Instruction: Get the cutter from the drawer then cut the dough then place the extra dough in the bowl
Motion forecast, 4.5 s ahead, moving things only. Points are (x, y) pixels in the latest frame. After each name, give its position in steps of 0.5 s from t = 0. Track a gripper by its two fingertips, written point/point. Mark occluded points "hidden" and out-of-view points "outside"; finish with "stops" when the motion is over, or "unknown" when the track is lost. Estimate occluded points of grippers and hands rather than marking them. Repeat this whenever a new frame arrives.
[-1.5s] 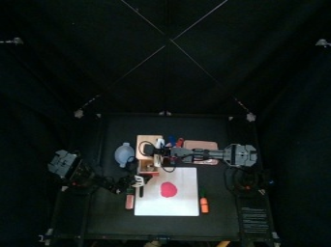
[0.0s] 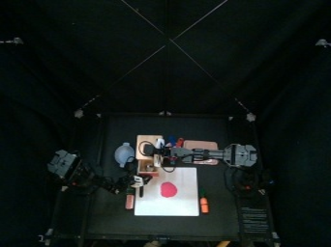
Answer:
left gripper: (152, 176)/(153, 177) (149, 181)/(150, 183) (147, 182)/(148, 186) (142, 179)/(143, 183) (137, 176)/(137, 180) (134, 175)/(134, 179) stops
right gripper: (155, 153)/(155, 155) (155, 153)/(155, 155) (154, 152)/(154, 154) (152, 157)/(152, 160) (151, 162)/(151, 166) (151, 165)/(150, 169) stops

